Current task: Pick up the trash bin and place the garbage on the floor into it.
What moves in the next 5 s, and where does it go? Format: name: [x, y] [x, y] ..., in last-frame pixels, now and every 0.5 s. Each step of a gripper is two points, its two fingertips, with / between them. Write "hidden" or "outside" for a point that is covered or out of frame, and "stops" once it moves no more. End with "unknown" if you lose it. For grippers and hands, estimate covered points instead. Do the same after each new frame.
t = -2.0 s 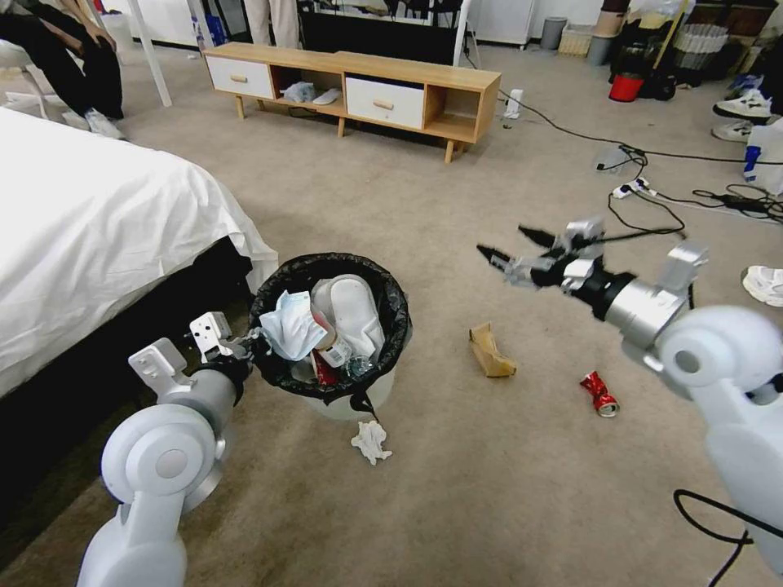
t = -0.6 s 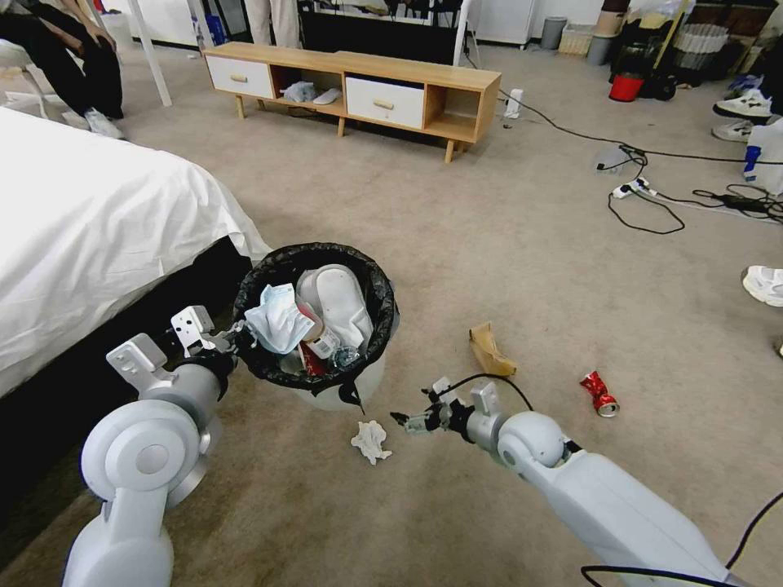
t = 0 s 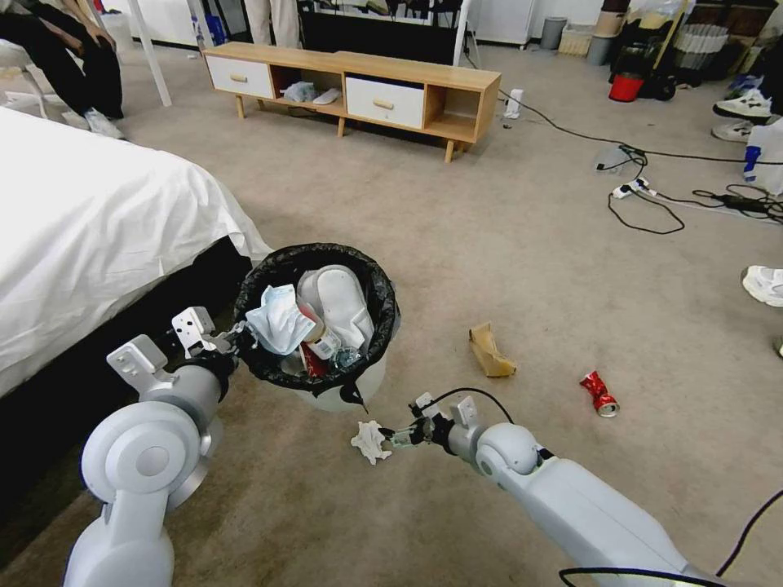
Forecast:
crumpled white tissue: [371, 441] [371, 441] [371, 441] [371, 441] [371, 441] [371, 441] [371, 441] [371, 441] [374, 435] [384, 419] [393, 403]
robot's right gripper: [409, 406]/[379, 429] [381, 402]/[350, 425] [382, 407]/[351, 429] [387, 412]/[357, 434] [385, 421]/[356, 443] [385, 426]/[356, 449] [387, 424]/[358, 447] [387, 424]/[359, 446] [379, 429]/[362, 443] [372, 431]/[372, 431] [374, 403]/[374, 403]

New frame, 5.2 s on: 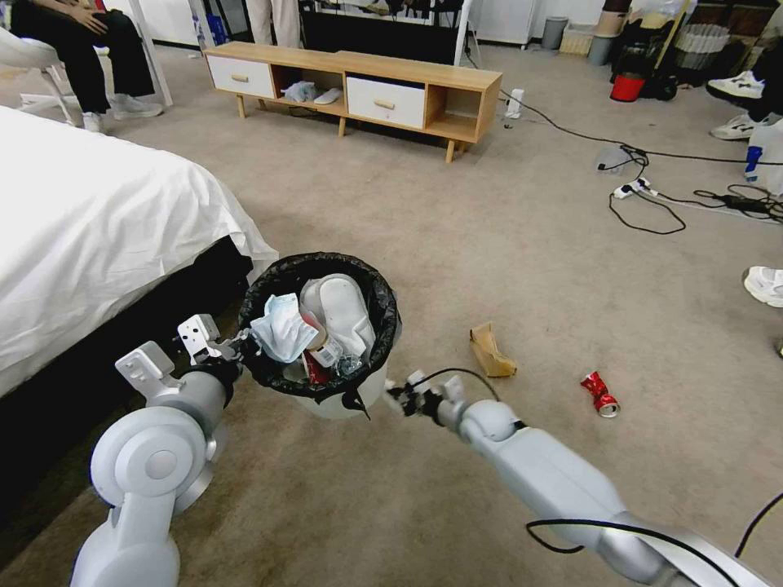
trash bin with black liner: [322, 334] [327, 336] [332, 343] [338, 347] [342, 350] [341, 350] [340, 351] [340, 352] [338, 350] [334, 346] [333, 343]
crumpled white tissue: [396, 396] [446, 343] [461, 291] [422, 262] [359, 282] [320, 308] [332, 313] [343, 333] [348, 352] stops
robot's left gripper: [256, 326]/[257, 325] [261, 328]/[263, 327] [265, 334]/[267, 333] [275, 338]/[277, 337] [279, 340]/[281, 338] [278, 340]/[280, 339] [279, 337]/[281, 336] [278, 337]/[280, 336] [277, 335]/[279, 334] [269, 334]/[271, 332] [267, 332]/[269, 331]
robot's right gripper: [389, 390]/[389, 390] [446, 334]/[446, 334] [471, 269]/[471, 269] [417, 255]/[417, 255] [354, 276]/[354, 277] [319, 304]/[319, 304] [334, 310]/[334, 310] [344, 302]/[333, 318] [358, 292]/[333, 330] [362, 275]/[336, 316] [424, 224]/[392, 261]

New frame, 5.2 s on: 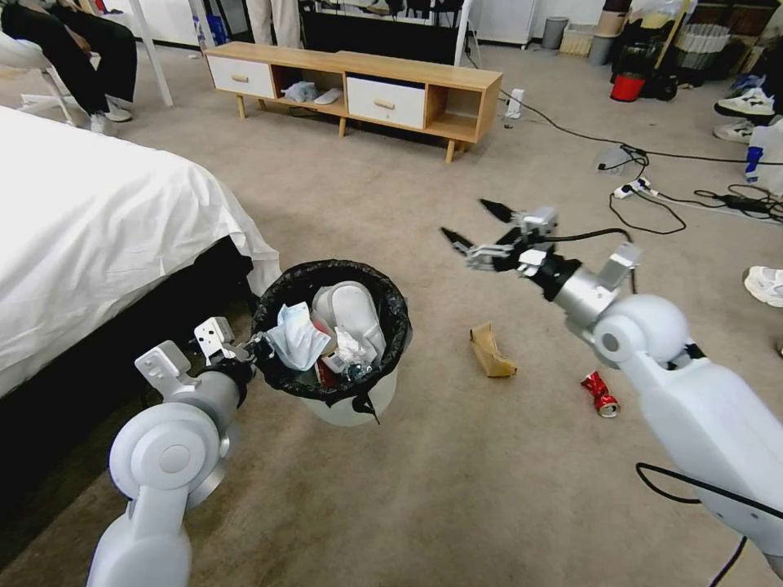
crushed red soda can: [599, 395] [599, 395] [599, 395] [599, 395] [601, 399] [611, 417] [612, 418] [613, 421] [633, 463] [651, 504] [646, 506]
brown cardboard piece: [491, 353] [491, 353] [491, 353] [491, 353] [492, 356] [497, 372] [497, 373] [498, 374] [506, 410] [517, 444] [511, 448]
robot's right gripper: [472, 203]/[435, 233] [560, 238]/[511, 242] [587, 271]/[536, 266] [621, 277]/[566, 272] [625, 279]/[569, 276] [619, 276]/[564, 273] [614, 272]/[559, 270] [610, 272]/[556, 270] [609, 271]/[555, 269] [608, 269]/[553, 267] [601, 270]/[547, 268]

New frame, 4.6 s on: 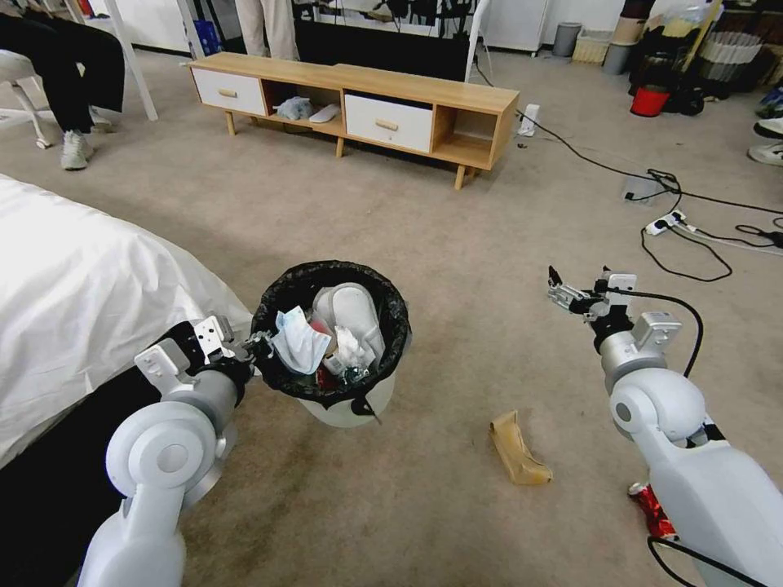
crushed red soda can: [655, 512] [642, 503] [603, 474] [580, 457] stops
brown cardboard piece: [519, 451] [508, 447] [474, 435] [455, 429] stops
robot's right gripper: [607, 269]/[552, 268] [601, 269]/[548, 268] [599, 271]/[546, 269] [598, 272]/[545, 271] [605, 286]/[553, 284] [616, 361]/[570, 367] [605, 407]/[563, 415] [583, 417]/[545, 426] [573, 421]/[536, 431] [582, 429]/[545, 437] [594, 441]/[556, 449]

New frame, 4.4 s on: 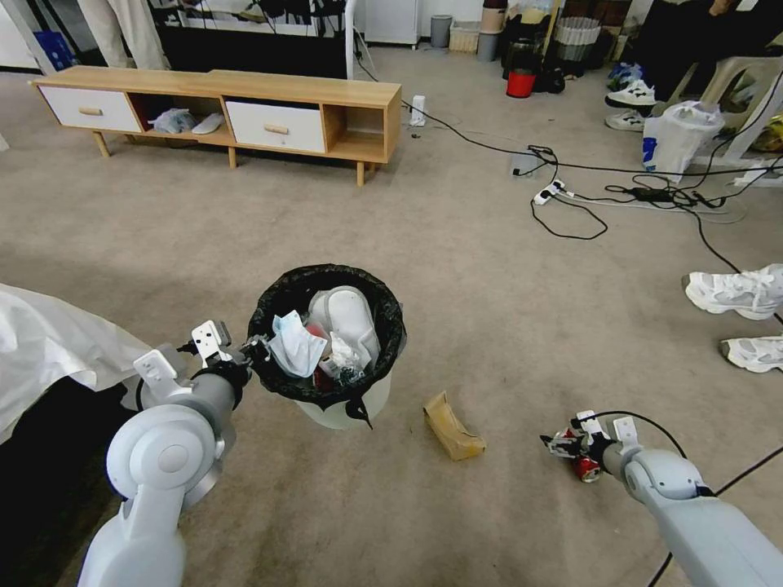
trash bin with black liner: [328, 345] [327, 345] [326, 345] [326, 345] [327, 344] [330, 343] [336, 351] [349, 360] stops
crumpled white tissue: [341, 356] [340, 356] [339, 356] [339, 356] [341, 355] [343, 354] [350, 362] [363, 371] stops
crushed red soda can: [577, 455] [577, 455] [576, 455] [578, 448] [585, 433] [591, 384] [566, 303] [502, 271] [425, 267] [362, 279] [340, 296]
robot's left gripper: [265, 334]/[267, 333] [264, 335]/[266, 334] [263, 335]/[265, 333] [263, 335]/[264, 333] [263, 334]/[265, 332] [266, 333]/[268, 332] [271, 339]/[273, 338] [288, 348]/[290, 347] stops
robot's right gripper: [579, 426]/[542, 435] [593, 439]/[555, 447] [589, 446]/[556, 454] [576, 448]/[564, 451] [580, 443]/[571, 445] [592, 375]/[583, 377] [568, 292]/[558, 296] [494, 259]/[485, 266] [416, 259]/[410, 269] [352, 274]/[347, 285] [326, 291]/[321, 303]

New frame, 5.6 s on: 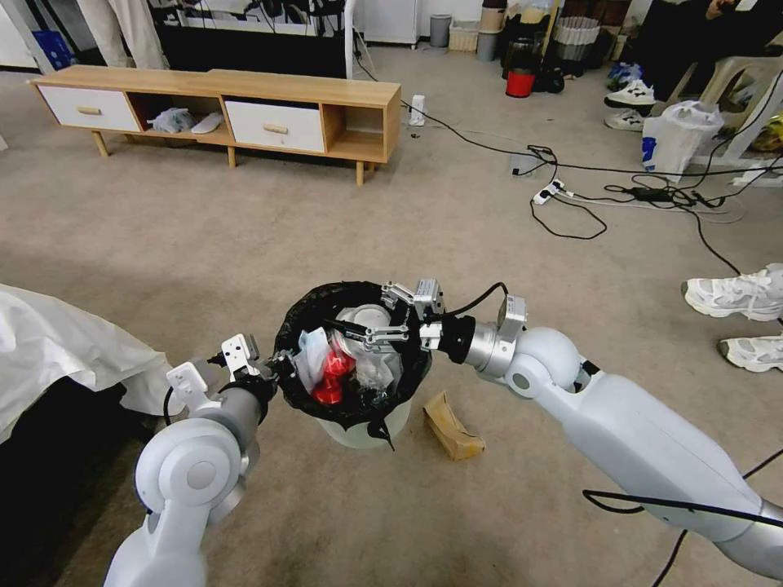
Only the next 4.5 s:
trash bin with black liner: [354, 362] [352, 361] [349, 358] [345, 356] [342, 354] [341, 354] [339, 355] [339, 357] stops
crushed red soda can: [333, 374] [345, 387] [343, 384] [339, 383] [336, 382] [335, 382] [333, 383] [333, 385] stops
robot's left gripper: [290, 349]/[292, 348] [290, 348]/[291, 347] [285, 344]/[287, 343] [280, 341]/[282, 340] [277, 342]/[279, 340] [277, 342]/[279, 341] [276, 343]/[278, 341] [275, 345]/[277, 344] stops
robot's right gripper: [350, 284]/[332, 323] [361, 279]/[337, 328] [396, 249]/[368, 295] [513, 209]/[476, 241] [515, 285]/[481, 308] [486, 356]/[457, 379] [467, 386]/[439, 408] [454, 403]/[427, 425] [439, 410]/[412, 432] [427, 407]/[401, 428]

